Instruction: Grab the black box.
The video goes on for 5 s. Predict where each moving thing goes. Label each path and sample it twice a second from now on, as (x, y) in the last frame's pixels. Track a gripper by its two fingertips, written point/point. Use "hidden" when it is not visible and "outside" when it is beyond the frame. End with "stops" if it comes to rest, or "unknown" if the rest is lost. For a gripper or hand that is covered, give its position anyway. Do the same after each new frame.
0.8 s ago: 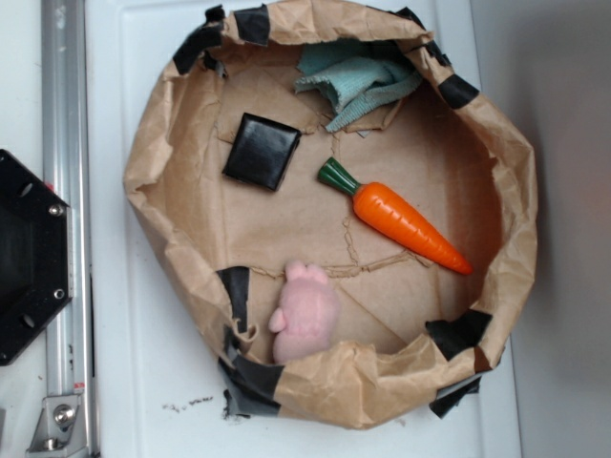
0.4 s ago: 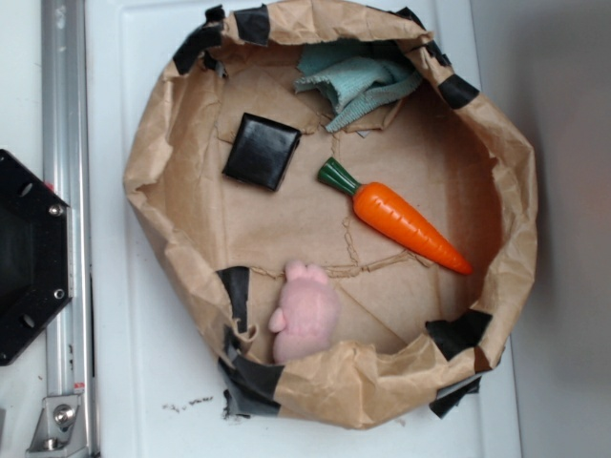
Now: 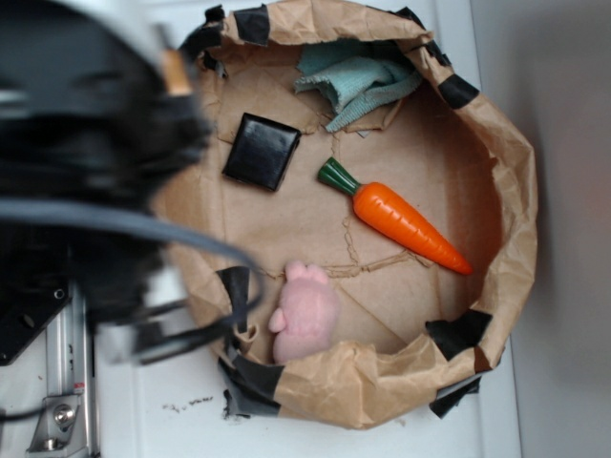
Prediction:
robot gripper: (81, 157)/(143, 210) (187, 126)/(260, 185) (248, 109)/(326, 170) (243, 114)/(317, 170) (239, 119)/(307, 170) (236, 126)/(305, 172) (228, 129)/(296, 174) (227, 125)/(294, 173) (235, 126)/(304, 171) (250, 135)/(317, 176) (254, 145)/(320, 183)

